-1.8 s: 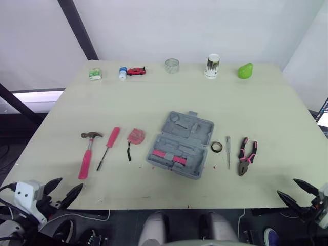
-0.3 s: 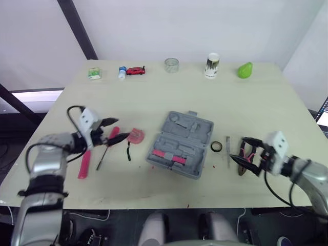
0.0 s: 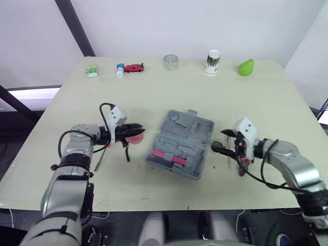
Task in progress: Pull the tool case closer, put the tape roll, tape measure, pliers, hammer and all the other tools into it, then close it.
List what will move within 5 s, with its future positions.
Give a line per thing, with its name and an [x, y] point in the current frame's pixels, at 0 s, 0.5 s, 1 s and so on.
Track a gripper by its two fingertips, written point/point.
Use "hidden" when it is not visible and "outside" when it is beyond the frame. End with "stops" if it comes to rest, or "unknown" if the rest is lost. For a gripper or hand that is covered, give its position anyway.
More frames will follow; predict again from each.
gray plastic tool case: [180, 145] [180, 145] [178, 144] [177, 144] [175, 151] [176, 160] [178, 165] [181, 168] [185, 171] [186, 173] [185, 176]
left gripper: [142, 126]/[145, 130] [151, 131]/[152, 133] [154, 132]/[155, 134] [155, 134]/[156, 135] [155, 141]/[156, 142] [154, 152]/[155, 154] [154, 159]/[155, 160] [156, 162]/[157, 163] [159, 165]/[160, 166] [159, 167]/[160, 169] [158, 170]/[159, 172]
right gripper: [220, 132]/[211, 147] [212, 147]/[211, 149] [206, 147]/[205, 148] [203, 145]/[202, 146] [202, 151]/[200, 152] [203, 157]/[202, 158] [203, 161]/[202, 162] [206, 163]/[205, 164] [209, 164]/[208, 165] [210, 166]/[209, 167] [210, 168]/[209, 170]

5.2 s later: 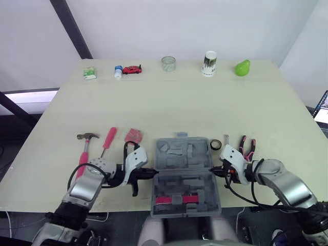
gray plastic tool case: [185, 177] [185, 179] [186, 182] stops
left gripper: [158, 171]/[159, 173] [158, 173]/[159, 175] [158, 175]/[159, 177] [156, 177]/[157, 178] [143, 176]/[144, 177] [131, 175]/[132, 176] [115, 175]/[118, 177] [91, 178]/[101, 184] [66, 181]/[84, 191] [115, 159]/[125, 180] [135, 156]/[139, 183]
right gripper: [210, 169]/[209, 171] [210, 172]/[209, 173] [211, 175]/[210, 176] [214, 176]/[213, 177] [226, 171]/[225, 172] [238, 165]/[237, 166] [251, 161]/[248, 164] [269, 164]/[260, 173] [288, 167]/[272, 181] [238, 141]/[234, 163] [228, 149]/[225, 166]

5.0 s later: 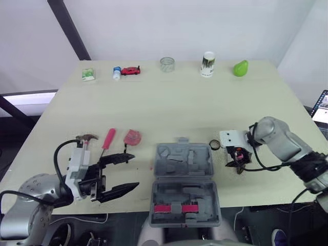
black tape roll: [216, 146] [216, 146] [216, 146] [226, 145] [205, 141] [171, 146] hidden hidden hidden hidden hidden
left gripper: [135, 156]/[139, 183] [136, 152]/[140, 179] [137, 148]/[142, 176] [138, 145]/[143, 172] [129, 145]/[137, 170] [116, 149]/[130, 169] [103, 150]/[121, 167] [103, 149]/[121, 166] [104, 148]/[122, 165] [105, 147]/[124, 164] [107, 147]/[125, 163]
right gripper: [228, 149]/[225, 166] [222, 146]/[220, 159] [216, 143]/[216, 153] [224, 141]/[224, 148] [203, 138]/[202, 144] [170, 143]/[169, 150] [162, 148]/[161, 156] stops

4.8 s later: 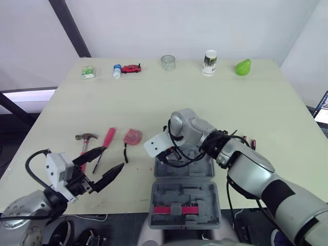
left gripper: [107, 147]/[125, 163] [108, 147]/[125, 163] [109, 145]/[126, 160] [112, 144]/[128, 161] [115, 143]/[129, 161] [117, 142]/[131, 161] [112, 143]/[126, 161] [86, 155]/[103, 167] [59, 174]/[78, 180] [51, 178]/[71, 183] [66, 164]/[86, 171]
right gripper: [165, 148]/[163, 156] [165, 147]/[163, 158] [164, 143]/[162, 156] [166, 145]/[164, 156] [168, 146]/[166, 156] [170, 146]/[167, 155] [181, 142]/[178, 149] [235, 142]/[229, 148] [296, 177]/[282, 182] [306, 180]/[285, 187] [281, 166]/[264, 179]

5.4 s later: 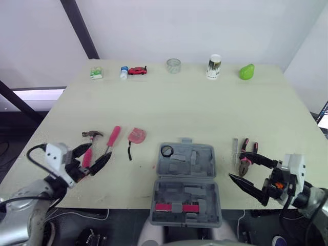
pink tape measure: [135, 136] [135, 136] [137, 135] [138, 136] [136, 138] [136, 140] [133, 146] [131, 162] [129, 177] [129, 181] [129, 181]
left gripper: [92, 143]/[112, 152] [115, 140]/[135, 145] [126, 140]/[140, 144] [130, 144]/[135, 146] [131, 150]/[134, 151] [130, 150]/[133, 151] [129, 156]/[131, 157] [128, 174]/[130, 175] [126, 190]/[128, 191] [117, 191]/[131, 201] [113, 179]/[129, 198]
right gripper: [240, 153]/[229, 174] [237, 148]/[227, 171] [237, 145]/[228, 170] [238, 144]/[229, 169] [238, 142]/[229, 168] [237, 142]/[228, 168] [234, 147]/[227, 175] [229, 154]/[225, 185] [226, 155]/[224, 187] stops

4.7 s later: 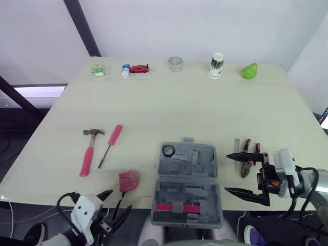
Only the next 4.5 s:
pink tape measure: [129, 181] [129, 181] [129, 181] [130, 180] [130, 179] [147, 173] [174, 164] [202, 154] [213, 151] [230, 169]
left gripper: [113, 190]/[132, 205] [113, 172]/[127, 193] [131, 162]/[135, 186] [129, 168]/[132, 190] [128, 170]/[132, 190] [146, 164]/[148, 184] [175, 153]/[175, 175] [204, 143]/[201, 166] [215, 136]/[210, 163] [195, 143]/[188, 172]
right gripper: [225, 156]/[224, 188] [224, 154]/[223, 187] [222, 157]/[221, 190] [220, 156]/[220, 189] [220, 155]/[219, 188] [217, 153]/[217, 180] [212, 152]/[213, 169] [207, 150]/[209, 158] [206, 151]/[209, 154] [224, 169]/[226, 172]

